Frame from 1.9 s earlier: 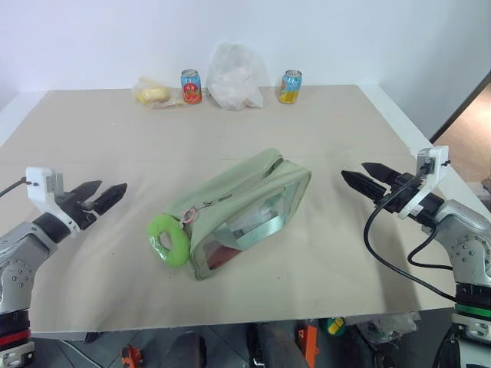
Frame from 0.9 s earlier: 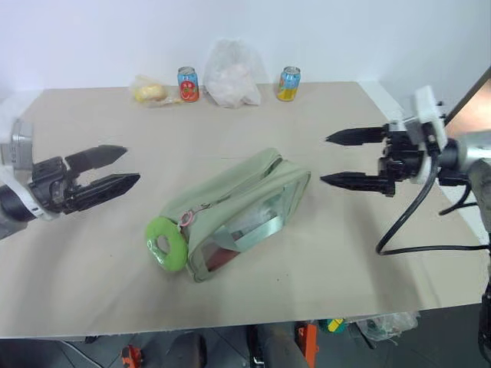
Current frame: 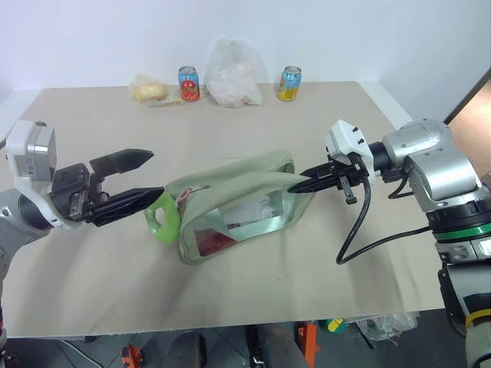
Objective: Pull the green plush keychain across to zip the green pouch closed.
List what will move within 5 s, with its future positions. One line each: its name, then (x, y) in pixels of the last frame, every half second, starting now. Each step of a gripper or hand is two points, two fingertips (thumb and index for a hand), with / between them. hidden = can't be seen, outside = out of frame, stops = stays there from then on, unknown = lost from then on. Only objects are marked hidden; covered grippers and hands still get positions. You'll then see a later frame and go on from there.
green zippered pouch: (239, 205) (253, 191) (251, 189) (251, 190) stops
green plush ring keychain: (162, 216) (181, 175) (178, 168) (179, 168) (180, 169) (180, 169) (183, 167) (220, 145) (229, 150) (229, 153) (229, 155)
left gripper: (154, 154)/(164, 189) (116, 130)/(128, 156) (116, 151)/(130, 165) (150, 162)/(157, 165) (156, 167)/(164, 172) (167, 162)/(173, 164) (176, 163)/(181, 164) (212, 139)/(216, 140) (211, 139)/(218, 144) (180, 178)/(190, 191) (188, 184)/(195, 192)
right gripper: (295, 176)/(287, 190) (306, 175)/(297, 189) (299, 174)/(290, 194) (300, 178)/(290, 199) (303, 183)/(291, 197) (303, 184)/(292, 196) (305, 185)/(293, 197) (305, 184)/(294, 195) (305, 183)/(293, 195) (305, 183)/(293, 195) (305, 188)/(293, 200)
human hand: outside (384, 353)/(381, 359) (372, 344)/(369, 350) outside (404, 359)/(400, 363) (404, 350)/(400, 355) (404, 355)/(399, 360) outside outside outside outside

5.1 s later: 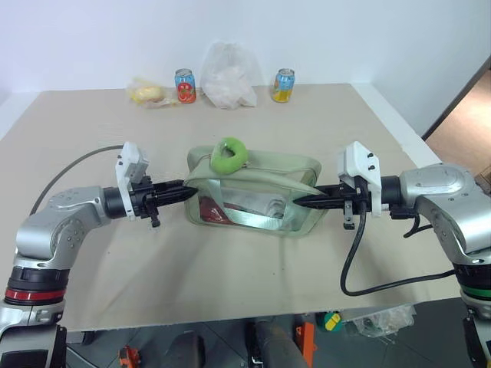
green zippered pouch: (255, 191) (258, 193) (259, 194) (265, 193) (264, 192) (269, 190) (272, 190) (269, 190) (268, 189) (268, 188) (268, 193)
green plush ring keychain: (229, 156) (231, 159) (232, 159) (237, 159) (239, 159) (246, 149) (251, 149) (251, 152) (262, 142) (317, 134) (349, 199)
left gripper: (192, 182)/(199, 190) (194, 187)/(200, 193) (195, 188)/(200, 193) (201, 185)/(206, 189) (199, 186)/(205, 191) (204, 186)/(209, 190) (206, 187)/(212, 191) (203, 188)/(209, 193) (203, 189)/(209, 193) (203, 191)/(209, 195) (205, 194)/(210, 199)
right gripper: (305, 189)/(293, 202) (306, 177)/(299, 197) (303, 113)/(295, 143) (242, 131)/(235, 156) (244, 143)/(236, 154) (252, 133)/(245, 143) (259, 133)/(251, 144) (259, 133)/(252, 148) (271, 129)/(264, 138) (327, 124)/(320, 132) (355, 198)/(351, 203)

